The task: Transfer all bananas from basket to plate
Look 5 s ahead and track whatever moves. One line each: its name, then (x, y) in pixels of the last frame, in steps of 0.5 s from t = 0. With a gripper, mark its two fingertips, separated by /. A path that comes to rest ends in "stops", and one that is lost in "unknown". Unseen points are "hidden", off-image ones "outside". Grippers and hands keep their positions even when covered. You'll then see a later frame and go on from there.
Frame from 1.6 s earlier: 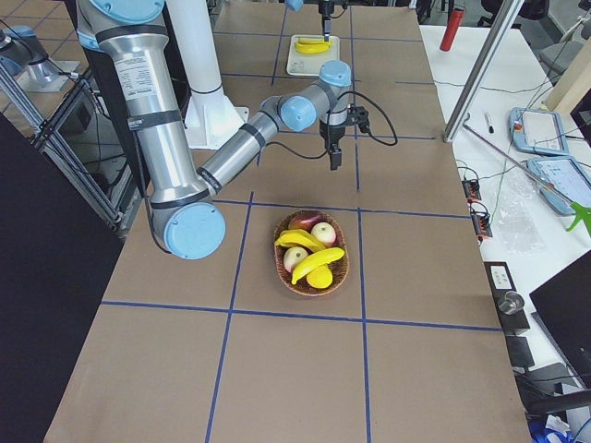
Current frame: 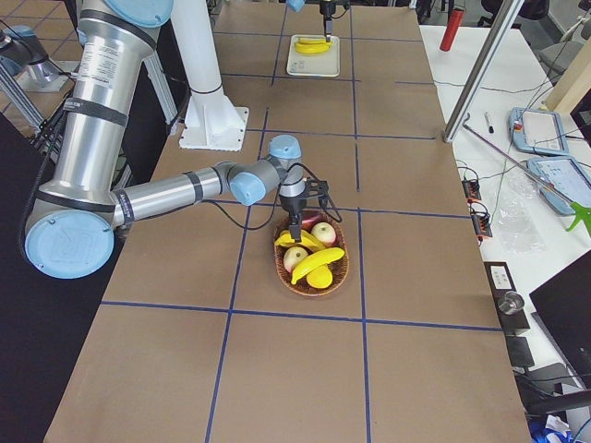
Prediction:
curved yellow banana: (302, 240) (302, 240) (303, 239) (304, 239) (308, 231) (317, 208) (327, 181) (338, 147) (343, 122) (343, 103) (333, 94)
robot's left gripper: (326, 36)/(327, 42) (326, 36)/(327, 42) (326, 36)/(327, 42) (326, 36)/(327, 42) (326, 36)/(327, 42) (326, 37)/(328, 42) (327, 37)/(329, 42) (333, 38)/(337, 42) (336, 42)/(344, 43) (334, 51)/(345, 51) (337, 61)/(349, 61)
robot's right gripper: (299, 220)/(298, 241) (294, 226)/(294, 243) (293, 230)/(293, 242) (293, 233)/(293, 242) (296, 226)/(296, 235) (299, 207)/(299, 215) (319, 167)/(320, 176) (328, 131)/(327, 140) (332, 112)/(330, 121) (329, 90)/(327, 100) (317, 80)/(316, 90)

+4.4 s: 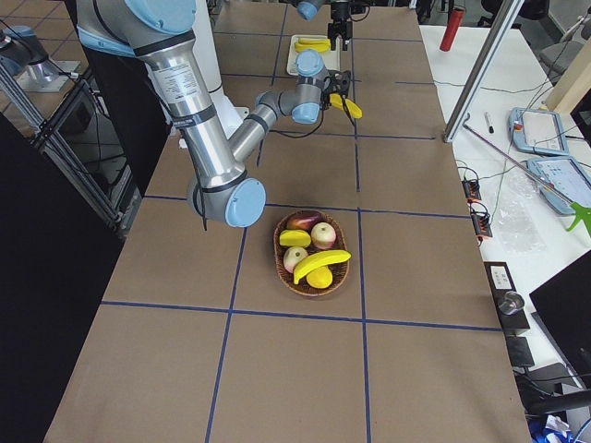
curved yellow banana: (344, 105) (335, 95) (328, 88) (327, 87) (326, 86) (325, 85) (325, 85) (325, 85) (326, 84) (329, 81) (333, 75)
robot's left gripper: (333, 50)/(344, 51) (337, 58)/(349, 58) (333, 70)/(345, 71) (329, 79)/(340, 81) (325, 88)/(336, 89) (326, 90)/(335, 92) (327, 91)/(334, 92) (328, 92)/(333, 93) (329, 91)/(333, 92) (332, 88)/(336, 89) (336, 81)/(341, 83)
robot's right gripper: (330, 94)/(329, 104) (320, 81)/(318, 91) (311, 77)/(310, 87) (310, 76)/(309, 86) (310, 73)/(309, 84) (309, 73)/(308, 83) (308, 73)/(307, 83) (308, 73)/(307, 83) (309, 69)/(307, 86) (315, 72)/(312, 94) (320, 94)/(316, 114)

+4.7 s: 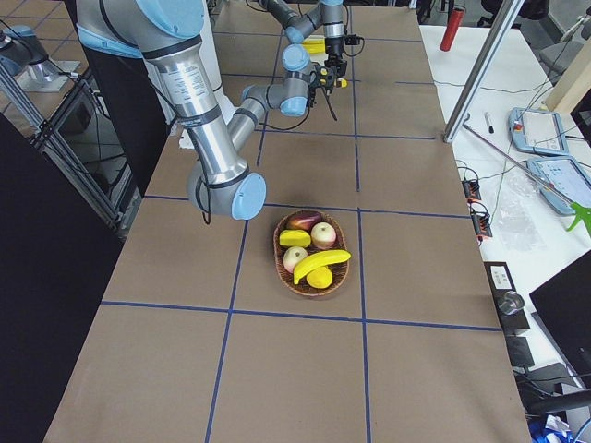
curved yellow banana: (331, 79) (333, 73) (328, 66) (326, 63) hidden hidden hidden hidden hidden hidden (315, 54)
robot's left gripper: (334, 86)/(338, 87) (337, 79)/(341, 80) (334, 71)/(337, 73) (327, 60)/(329, 64) (325, 52)/(326, 56) (328, 47)/(330, 51) (327, 47)/(330, 51) (325, 49)/(327, 53) (323, 49)/(327, 55) (320, 47)/(326, 55) (318, 37)/(322, 47)
robot's right gripper: (318, 79)/(314, 102) (320, 100)/(316, 120) (321, 112)/(318, 130) (322, 118)/(321, 134) (322, 117)/(321, 133) (322, 115)/(321, 132) (322, 115)/(321, 132) (322, 115)/(321, 132) (322, 115)/(321, 132) (323, 114)/(322, 131) (328, 113)/(327, 131)

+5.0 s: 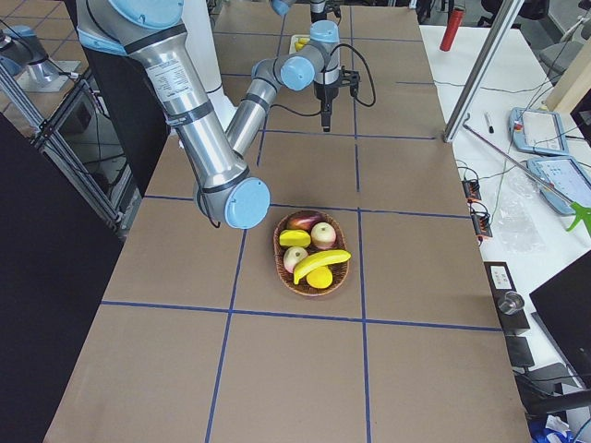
long yellow banana: (320, 262) (320, 262) (320, 262) (320, 262) (320, 262) (320, 262) (320, 262) (321, 261) (321, 259) (322, 257) (327, 234)
robot's right gripper: (327, 113)/(326, 131) (330, 127)/(333, 146) (327, 166)/(336, 186) (317, 203)/(329, 224) (316, 243)/(329, 264) (316, 251)/(328, 272) (313, 249)/(326, 270) (313, 253)/(322, 268) (313, 258)/(320, 268) (314, 256)/(320, 265) (317, 237)/(322, 246)

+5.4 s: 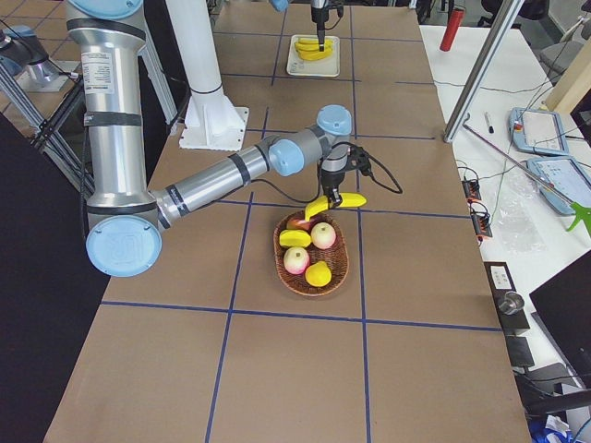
long yellow banana: (333, 203) (338, 163) (339, 140) (338, 120) (330, 109) (323, 99) (319, 93) (317, 90) stops
robot's left gripper: (321, 42)/(321, 51) (322, 43)/(323, 51) (325, 44)/(328, 50) (330, 46)/(333, 51) (336, 56)/(342, 56) (331, 67)/(338, 67) (321, 80)/(328, 81) (317, 86)/(323, 88) stops
robot's right gripper: (327, 199)/(330, 208) (333, 155)/(334, 165) (334, 134)/(334, 143) (330, 114)/(330, 124) (319, 98)/(319, 107) (311, 88)/(311, 98) (307, 85)/(306, 95) (306, 82)/(305, 92) stops

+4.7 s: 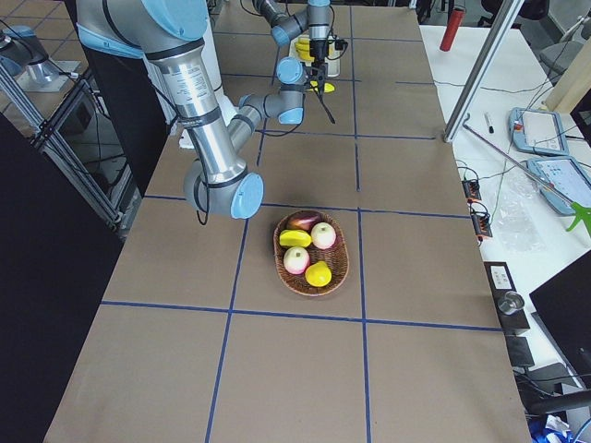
long yellow banana: (316, 88) (316, 88) (316, 88) (316, 88) (317, 88) (319, 87) (321, 83) (321, 75) (322, 68) (319, 63) (316, 60)
robot's left gripper: (317, 90)/(321, 91) (317, 90)/(321, 91) (317, 90)/(321, 91) (318, 91)/(320, 91) (318, 91)/(321, 91) (319, 90)/(322, 91) (328, 86)/(331, 88) (334, 76)/(339, 78) (334, 65)/(338, 69) (325, 56)/(328, 61) (323, 55)/(328, 59)
robot's right gripper: (304, 80)/(304, 90) (304, 80)/(304, 90) (304, 80)/(304, 90) (304, 80)/(304, 90) (305, 79)/(304, 91) (306, 75)/(305, 97) (318, 91)/(315, 113) (326, 110)/(323, 130) (330, 127)/(329, 144) (328, 133)/(330, 150) (328, 135)/(329, 152)

